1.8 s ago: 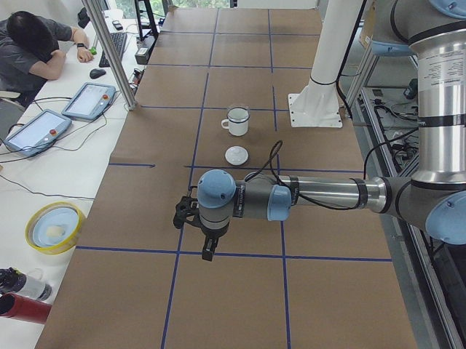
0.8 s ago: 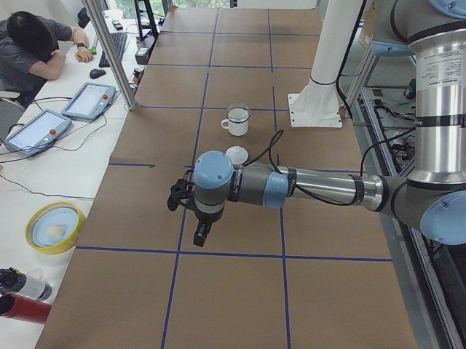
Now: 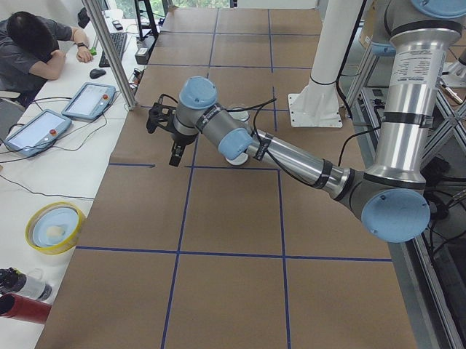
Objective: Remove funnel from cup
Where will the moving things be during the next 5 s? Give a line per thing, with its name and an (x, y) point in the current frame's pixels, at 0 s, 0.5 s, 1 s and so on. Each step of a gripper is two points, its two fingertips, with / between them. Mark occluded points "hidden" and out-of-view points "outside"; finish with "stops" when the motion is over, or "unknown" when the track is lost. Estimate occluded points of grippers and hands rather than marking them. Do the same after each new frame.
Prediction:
clear glass funnel: (238, 112) (238, 112) (238, 112) (238, 112) (238, 112) (238, 112) (230, 106) (218, 98) (206, 89) (184, 94) (168, 110)
robot's left gripper: (176, 160)/(182, 138) (205, 123)/(204, 104) (222, 103)/(218, 89) (232, 111)/(228, 99) (235, 111)/(232, 103) (235, 109)/(233, 103) (236, 106)/(235, 106) (237, 94)/(236, 94) (210, 78)/(210, 78) (176, 81)/(175, 80) (152, 108)/(151, 107)

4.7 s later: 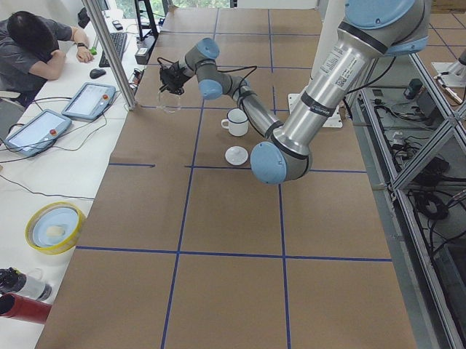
clear glass funnel: (170, 101) (166, 119) (162, 137) (160, 146) stops
robot's left gripper: (162, 92)/(162, 92) (149, 120)/(148, 120) (155, 135)/(154, 135) (157, 139)/(154, 134) (164, 137)/(156, 121) (177, 124)/(172, 106) (203, 121)/(202, 105) (233, 141)/(234, 125) (240, 156)/(240, 141) (242, 157)/(241, 143) (241, 153)/(240, 141)

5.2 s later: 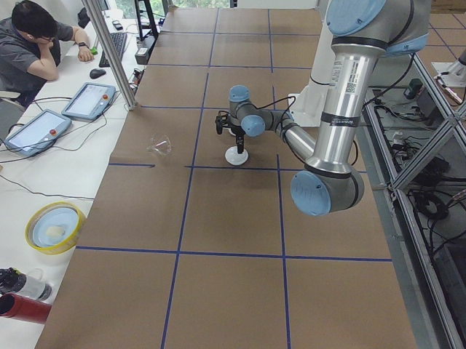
white round lid: (237, 155) (237, 155) (237, 155) (237, 155) (237, 155) (237, 155) (237, 155) (237, 155) (237, 154) (234, 145) (228, 122)
robot's left gripper: (241, 154)/(240, 142) (241, 156)/(240, 146) (239, 157)/(238, 147) (236, 157)/(236, 147) (236, 156)/(236, 146) (236, 156)/(236, 146) (236, 156)/(236, 147) (236, 156)/(236, 148) (236, 154)/(236, 148) (233, 146)/(232, 141) (228, 121)/(227, 116)

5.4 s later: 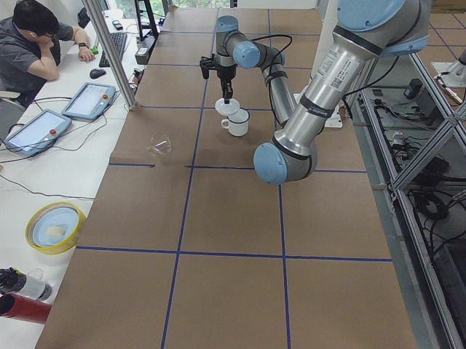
white round lid: (227, 106) (231, 109) (235, 111) stops
robot's left gripper: (227, 104)/(226, 99) (231, 107)/(229, 103) (236, 109)/(235, 105) (238, 111)/(236, 107) (238, 111)/(236, 107) (238, 111)/(236, 107) (237, 112)/(236, 107) (237, 113)/(235, 108) (235, 114)/(231, 103) (217, 116)/(218, 102) (192, 173)/(200, 153)

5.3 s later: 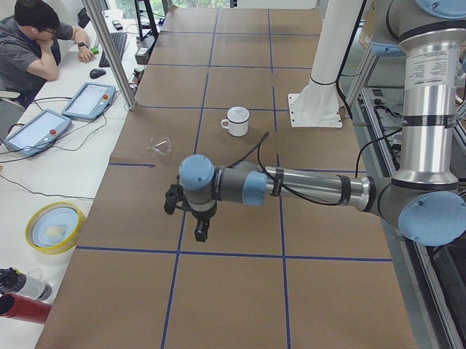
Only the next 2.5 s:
robot's left gripper: (202, 232)/(209, 207) (222, 261)/(224, 234) (218, 259)/(220, 231) (219, 261)/(221, 233) (219, 268)/(222, 240) (219, 268)/(222, 240)

